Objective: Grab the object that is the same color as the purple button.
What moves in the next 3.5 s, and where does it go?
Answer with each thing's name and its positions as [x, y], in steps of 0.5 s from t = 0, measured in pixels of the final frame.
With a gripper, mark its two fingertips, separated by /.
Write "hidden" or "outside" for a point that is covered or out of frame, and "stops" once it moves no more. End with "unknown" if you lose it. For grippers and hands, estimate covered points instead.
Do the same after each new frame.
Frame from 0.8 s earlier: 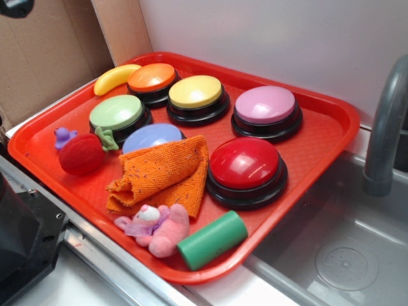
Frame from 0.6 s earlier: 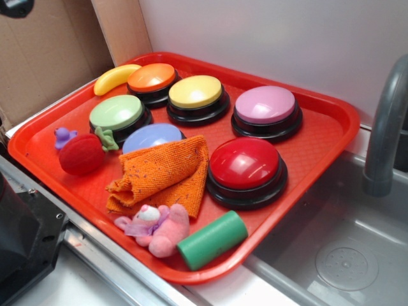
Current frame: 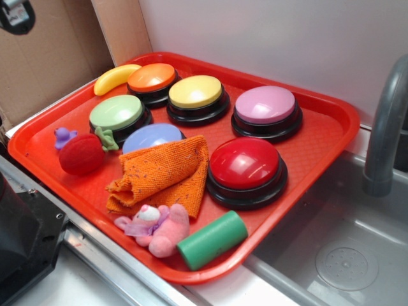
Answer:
small purple rubber duck: [65, 138] [65, 138] [65, 138] [65, 138] [65, 138] [65, 138] [62, 139] [48, 129]
robot's right gripper: outside/[29, 24] [16, 36]/[49, 51] [26, 72]/[56, 85] [44, 105]/[66, 120] [49, 121]/[69, 138] [63, 130]/[80, 146] [64, 135]/[77, 147] [48, 114]/[66, 123]

